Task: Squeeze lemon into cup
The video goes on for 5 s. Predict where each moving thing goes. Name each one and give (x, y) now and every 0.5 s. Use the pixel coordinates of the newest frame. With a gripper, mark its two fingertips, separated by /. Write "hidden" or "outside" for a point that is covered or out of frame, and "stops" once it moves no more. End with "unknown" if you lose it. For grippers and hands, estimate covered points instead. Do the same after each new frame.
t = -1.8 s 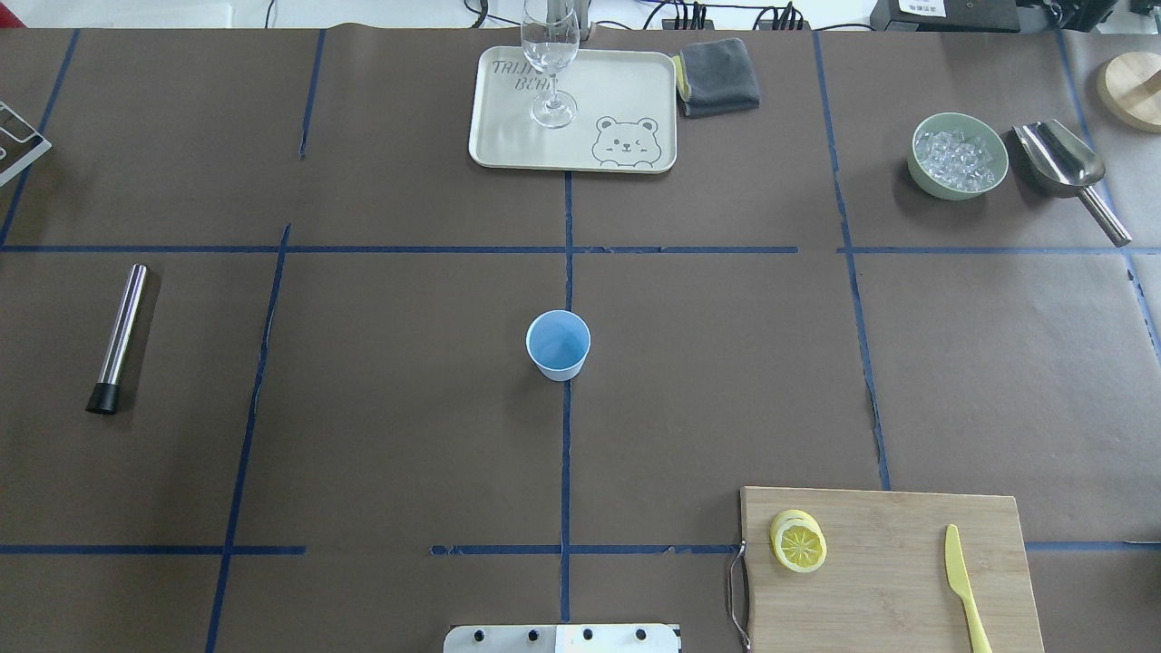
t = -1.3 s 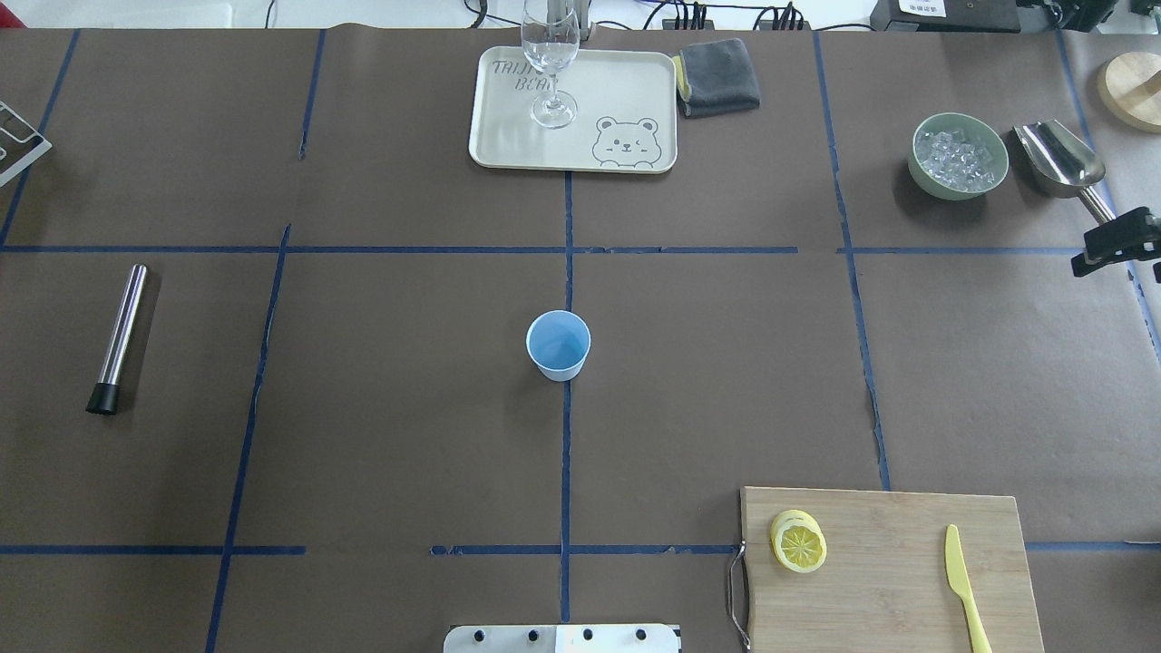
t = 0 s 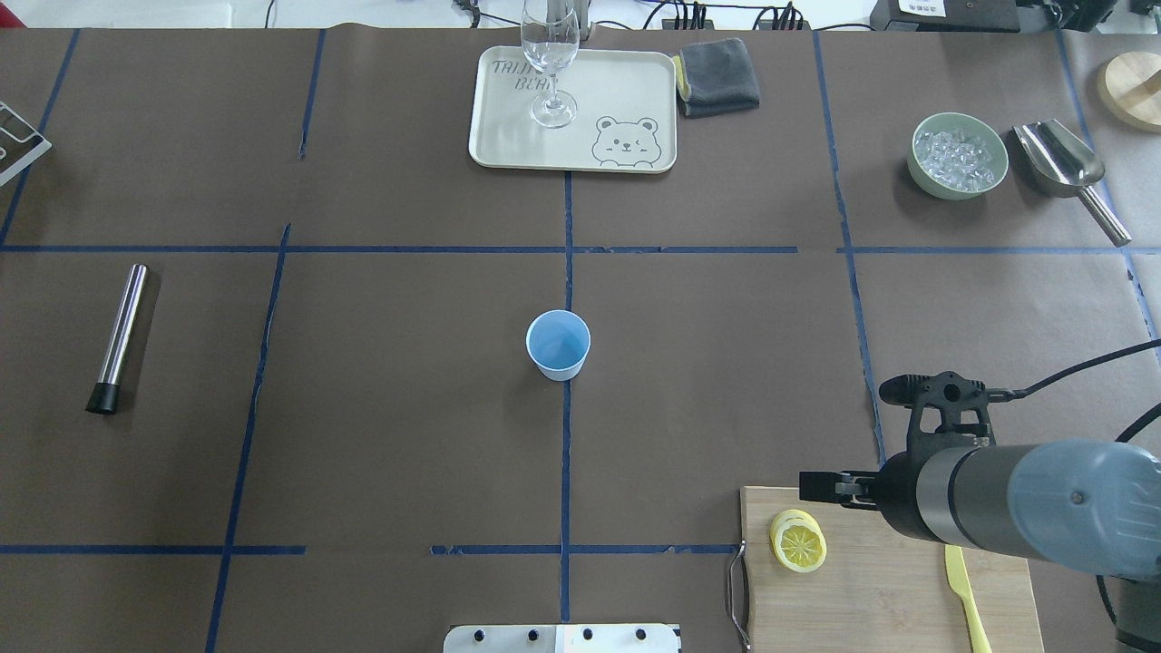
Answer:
robot's right gripper: (811, 488)/(888, 494) (761, 503)/(834, 505) (750, 525)/(823, 525) (770, 532)/(842, 531) (766, 540)/(838, 538) (764, 544)/(836, 542) (762, 547)/(834, 544) stops

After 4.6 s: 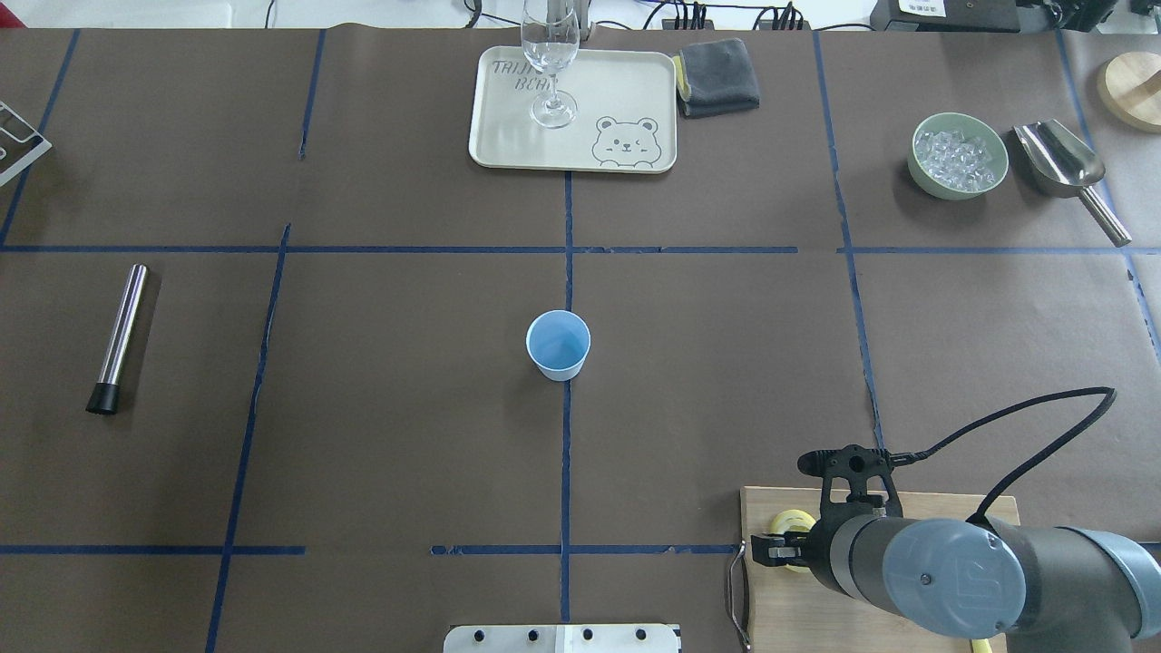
yellow lemon slice: (800, 546) (800, 546) (802, 546) (803, 546) (808, 527) (827, 497) (775, 447) (700, 386) (620, 330) (568, 312) (555, 330)
robot's right gripper: (767, 546)/(827, 544) (768, 545)/(824, 543) (772, 545)/(818, 543) (774, 543)/(812, 542) (777, 530)/(816, 530) (791, 500)/(833, 502) (768, 458)/(813, 464) (669, 382)/(713, 390) (596, 317)/(638, 327) (546, 303)/(587, 313) (536, 322)/(578, 332)

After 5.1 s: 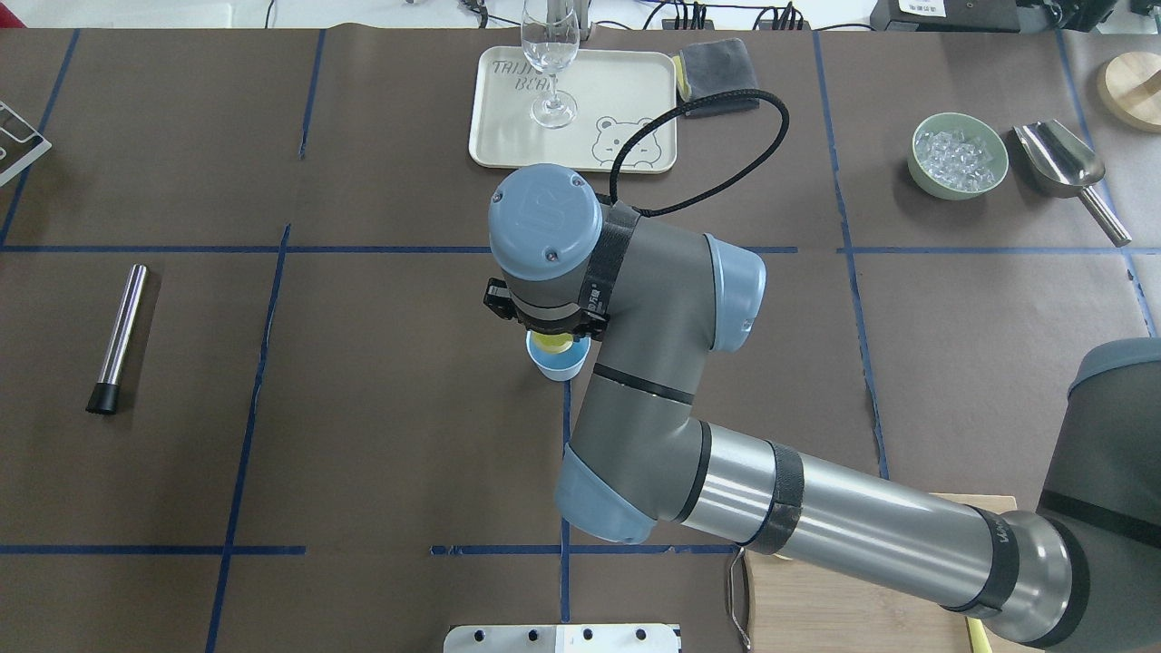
robot's left gripper: outside outside outside outside outside outside outside/(5, 206) (35, 286)/(104, 297) (58, 303)/(120, 315) (77, 313)/(140, 324) (86, 318)/(149, 327)
robot's right gripper: (535, 328)/(576, 338) (535, 337)/(577, 346) (531, 335)/(584, 347) (523, 319)/(595, 336) (626, 261)/(705, 274) (809, 213)/(891, 216) (1003, 181)/(1081, 179) (1111, 189)/outside (1124, 188)/outside stops

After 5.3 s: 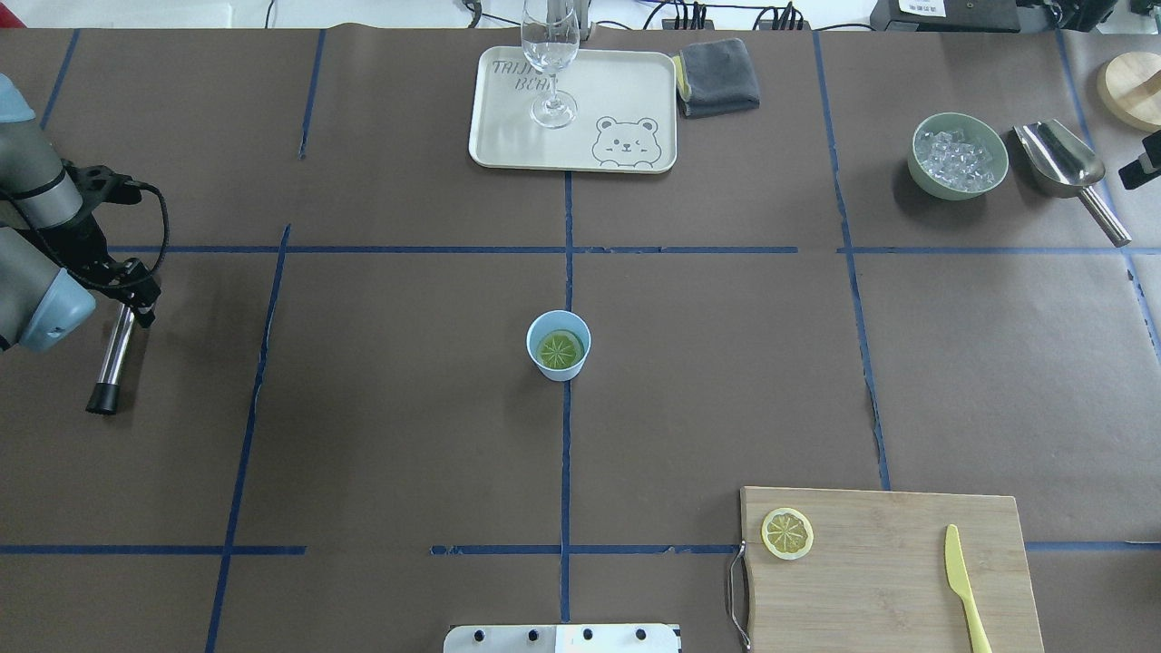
steel muddler with black tip: (118, 341) (118, 339) (117, 326) (110, 272) (124, 168) (201, 131) (330, 171) (479, 227) (527, 224) (546, 240) (559, 271)
robot's left gripper: (86, 320)/(149, 329) (97, 327)/(143, 332) (117, 324)/(136, 326) (107, 266)/(128, 271) (107, 140)/(131, 151) (216, 112)/(242, 121) (331, 156)/(358, 163) (472, 221)/(498, 227) (524, 216)/(547, 221) (537, 231)/(560, 236) (549, 262)/(572, 268)

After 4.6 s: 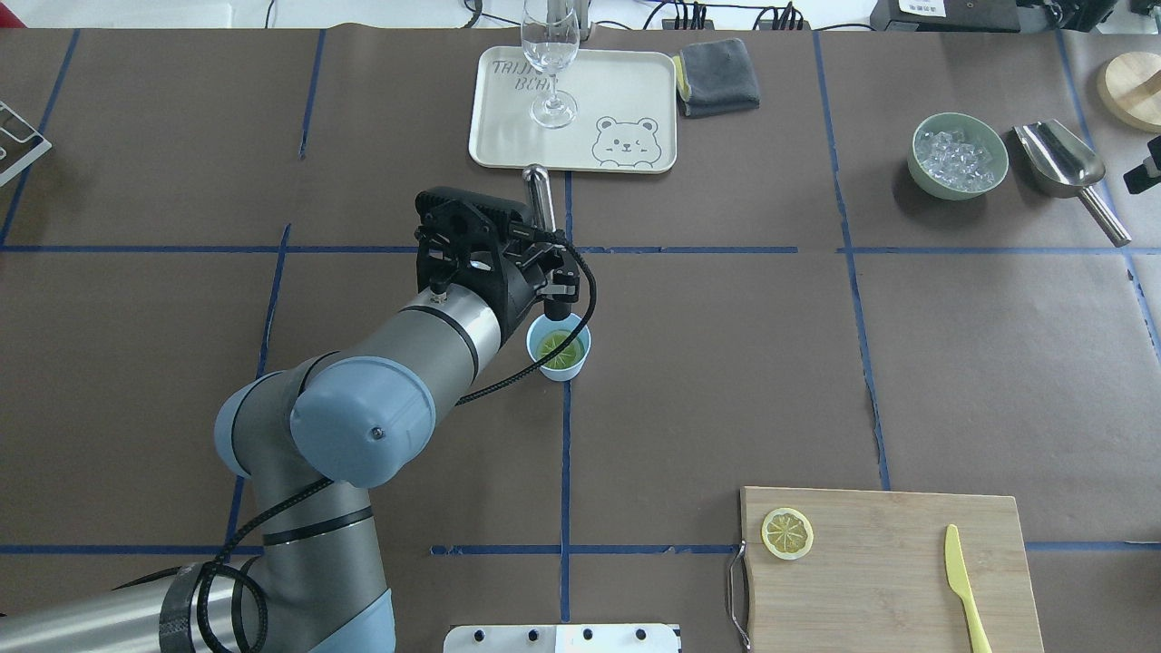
steel muddler with black tip: (548, 243) (559, 271) (559, 278) (557, 285) (554, 287) (550, 278) (536, 256) (473, 230) (364, 269) (278, 324) (173, 352)
robot's left gripper: (539, 236)/(562, 241) (550, 263)/(573, 269) (549, 268)/(572, 274) (547, 275)/(569, 281) (547, 284)/(568, 290) (549, 276)/(570, 282) (529, 248)/(552, 255) (470, 218)/(494, 225) (352, 241)/(377, 244) (276, 321)/(303, 318) (164, 332)/(191, 334)
robot's right gripper: (1129, 190)/outside (1132, 196)/outside (1132, 195)/outside (1131, 195)/outside (1131, 195)/outside (1132, 195)/outside (1137, 192)/outside (1143, 197)/outside (1157, 190)/outside outside outside

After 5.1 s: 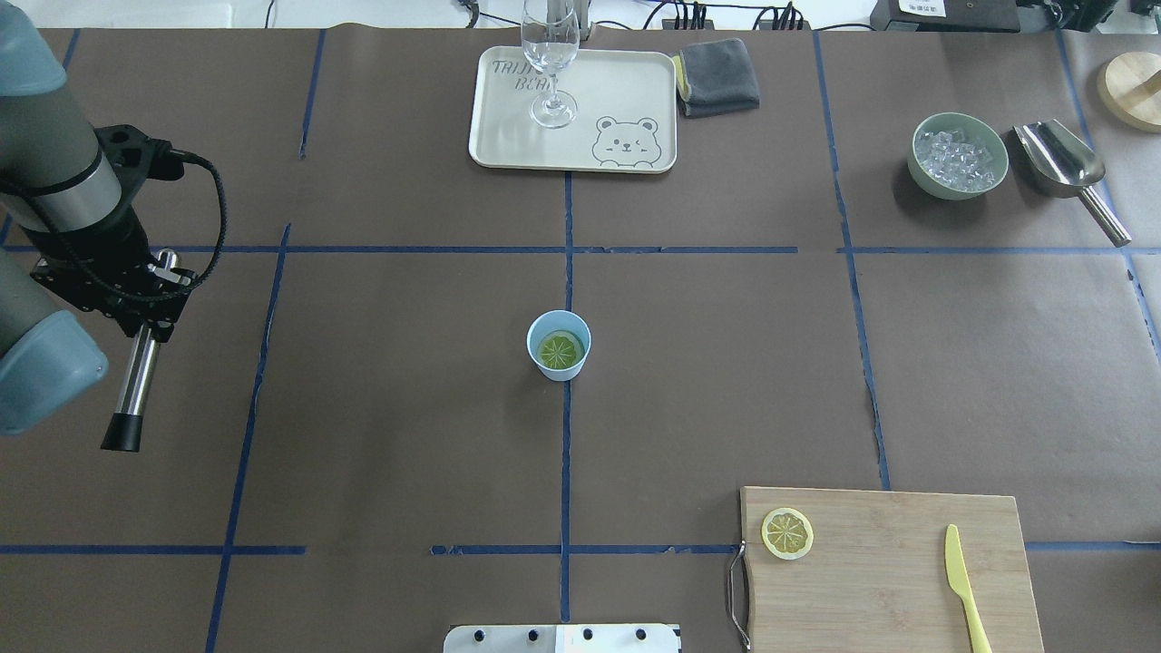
steel muddler with black tip: (143, 354) (129, 386) (128, 391) (132, 382) (140, 376) (148, 377) stops
robot's left gripper: (141, 336)/(167, 340) (126, 370)/(150, 373) (126, 378)/(148, 379) (129, 370)/(150, 371) (136, 364)/(157, 365) (108, 343)/(173, 345) (57, 253)/(130, 255) outside/(40, 181) outside outside outside

